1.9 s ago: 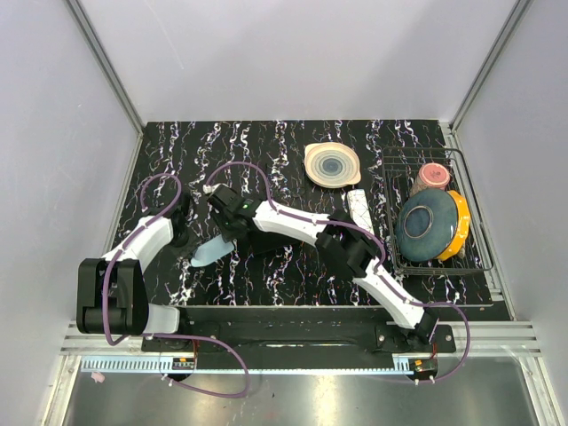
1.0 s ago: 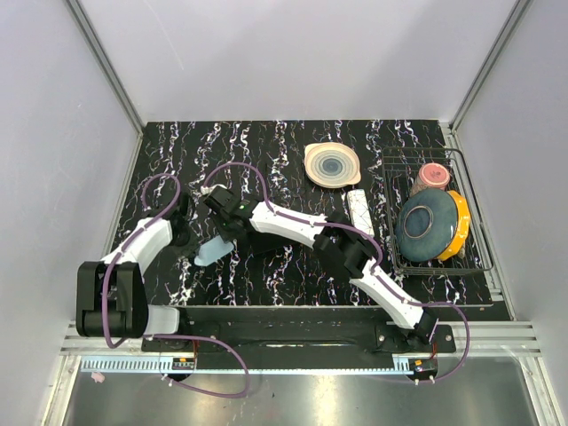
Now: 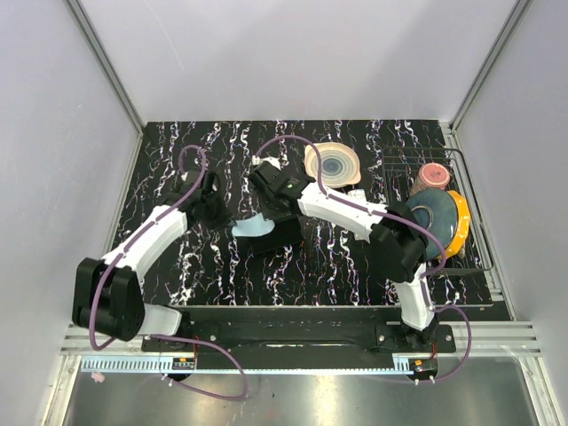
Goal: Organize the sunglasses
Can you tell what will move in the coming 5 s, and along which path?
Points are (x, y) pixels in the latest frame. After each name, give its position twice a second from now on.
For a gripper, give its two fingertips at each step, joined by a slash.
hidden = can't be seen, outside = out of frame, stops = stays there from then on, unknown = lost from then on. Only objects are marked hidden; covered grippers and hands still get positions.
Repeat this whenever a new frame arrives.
light blue cleaning cloth: (253, 226) (271, 226) stops
left gripper: (232, 225)/(234, 223) (250, 224)/(253, 222) (253, 226)/(256, 225) (251, 231)/(255, 229) (251, 232)/(255, 230) (251, 233)/(255, 231) (250, 238)/(254, 236) (250, 238)/(254, 236) (249, 236)/(256, 232) (244, 233)/(261, 226) (241, 232)/(258, 226)
right gripper: (265, 217)/(270, 216) (282, 218)/(287, 217) (284, 219)/(288, 217) (284, 220)/(288, 218) (285, 221)/(290, 220) (286, 222)/(290, 221) (287, 225)/(291, 223) (287, 226)/(291, 225) (287, 226)/(292, 224) (286, 225)/(293, 223) (286, 221)/(293, 220)

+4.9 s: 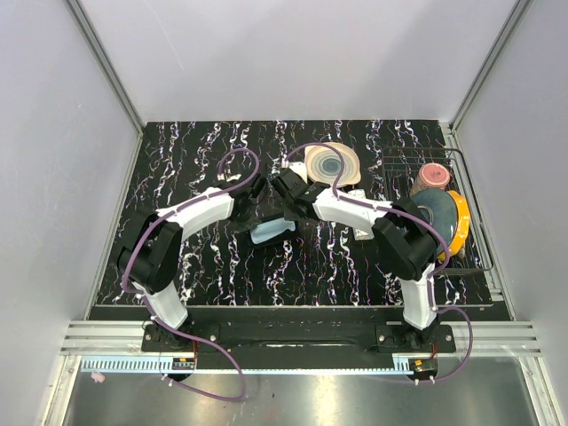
thin-framed sunglasses: (287, 188) (287, 188) (287, 188) (287, 188) (287, 188) (287, 188) (287, 188) (287, 188) (287, 188) (287, 161) (289, 127)
left gripper: (241, 233)/(258, 226) (241, 229)/(259, 224) (244, 234)/(259, 231) (240, 235)/(254, 232) (230, 218)/(247, 211) (221, 206)/(240, 197) (213, 200)/(233, 190) (214, 200)/(234, 190) (215, 200)/(235, 190) (228, 179)/(241, 171) (247, 150)/(253, 144)
right gripper: (287, 220)/(294, 219) (284, 225)/(291, 223) (282, 227)/(290, 225) (283, 227)/(291, 225) (278, 208)/(289, 205) (285, 189)/(298, 187) (298, 175)/(311, 173) (300, 178)/(311, 176) (303, 180)/(310, 179) (310, 158)/(315, 156) (316, 117)/(319, 114)

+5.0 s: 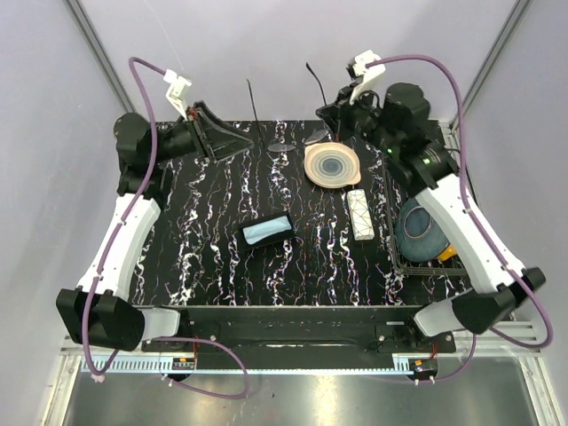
thin-framed sunglasses: (289, 125) (298, 144) (299, 156) (293, 156) (290, 146) (282, 118) (268, 113) (260, 110) (256, 108) (252, 112) (244, 118)
left gripper: (248, 148)/(254, 142) (268, 161)/(273, 150) (284, 171)/(289, 160) (290, 176)/(296, 169) (272, 170)/(279, 161) (231, 148)/(241, 133) (240, 139)/(250, 123) (244, 133)/(255, 118) (244, 127)/(252, 117) (245, 123)/(250, 118) (224, 121)/(228, 117)
right gripper: (316, 114)/(319, 110) (310, 125)/(313, 121) (306, 133)/(308, 129) (304, 137)/(306, 132) (300, 130)/(303, 125) (298, 105)/(301, 102) (286, 120)/(290, 116) (279, 127)/(282, 123) (276, 128)/(280, 123) (269, 139)/(265, 116) (294, 140)/(284, 114)

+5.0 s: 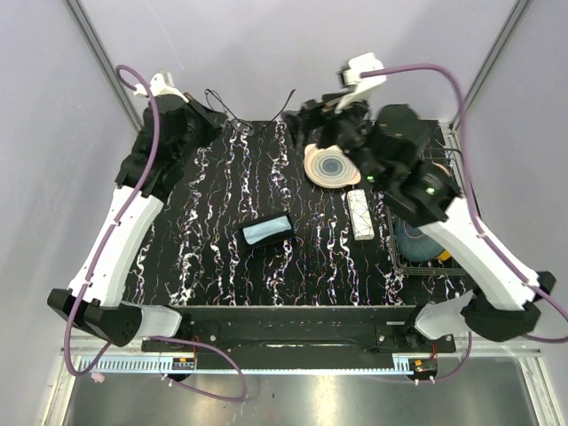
light blue cleaning cloth: (267, 230) (267, 230) (267, 230) (267, 230) (267, 230) (267, 230) (267, 230) (267, 230) (267, 230) (267, 232) (254, 248)
black glasses case: (266, 231) (266, 231) (266, 231) (266, 231) (266, 231) (266, 231) (266, 231) (266, 231) (266, 231) (266, 233) (251, 248)
thin-framed sunglasses: (243, 116) (254, 146) (262, 162) (244, 142) (245, 138) (249, 146) (238, 163) (237, 205) (238, 220) (235, 224) (233, 232)
left gripper: (224, 120)/(227, 116) (235, 139)/(237, 136) (241, 153)/(244, 150) (229, 140)/(231, 136) (235, 141)/(238, 137) (240, 149)/(243, 146) (231, 165)/(234, 161) (230, 204)/(232, 200) (229, 219)/(232, 216) (226, 223)/(228, 219) (221, 231)/(225, 227)
right gripper: (294, 142)/(283, 114) (292, 107)/(294, 101) (270, 137)/(273, 133) (287, 148)/(290, 143) (266, 164)/(269, 159) (243, 150)/(245, 145) (264, 128)/(267, 124) (287, 172)/(291, 169) (287, 196)/(292, 194) (286, 213)/(291, 212) (275, 247)/(280, 244)

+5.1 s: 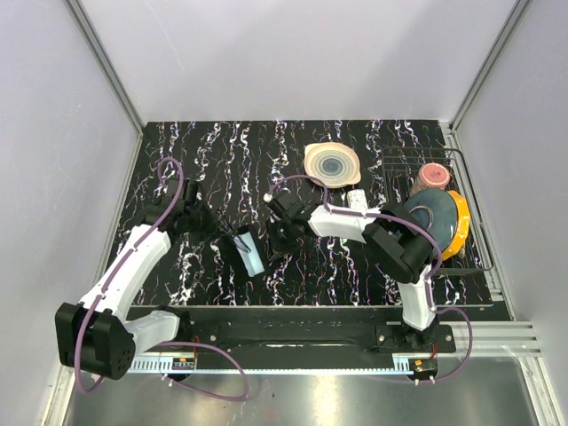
light blue cleaning cloth: (249, 254) (249, 254) (249, 254) (249, 254) (249, 254) (258, 245) (267, 235) (264, 225) stops
black glasses case: (246, 253) (245, 253) (245, 253) (245, 253) (245, 253) (256, 245) (267, 236) (266, 226) stops
thin-framed sunglasses: (233, 234) (237, 242) (240, 244) (220, 229) (166, 217) (165, 218) (179, 219) (225, 213) (258, 217) (259, 221) (260, 221)
left gripper: (220, 233)/(224, 230) (226, 239)/(230, 235) (230, 235)/(234, 232) (211, 220)/(215, 217) (156, 216)/(159, 213) (155, 217)/(158, 213) (171, 218)/(174, 214) (222, 213)/(225, 210) (251, 209)/(254, 207) stops
right gripper: (271, 257)/(275, 255) (275, 243)/(279, 241) (273, 233)/(277, 231) (260, 254)/(264, 253) (227, 267)/(232, 268) (246, 267)/(251, 268) (272, 259)/(278, 258) (288, 219)/(293, 219) (294, 209)/(300, 209) (317, 215)/(322, 215) (319, 217)/(324, 217)

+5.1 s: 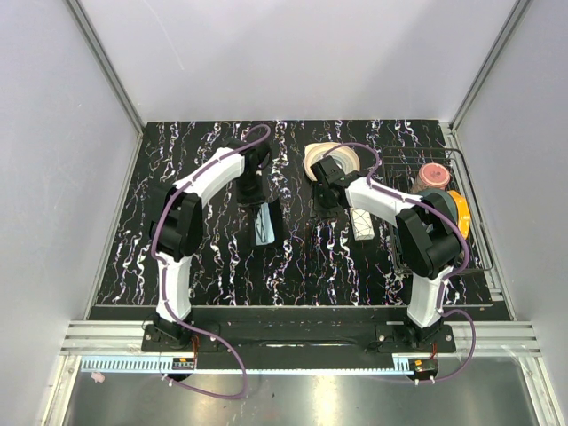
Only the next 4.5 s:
left gripper: (252, 211)/(257, 210) (250, 212)/(260, 211) (245, 211)/(266, 208) (242, 217)/(261, 211) (243, 225)/(252, 218) stops
right gripper: (319, 217)/(324, 217) (319, 217)/(324, 217) (314, 210)/(321, 211) (290, 210)/(299, 213) (265, 217)/(276, 219) stops

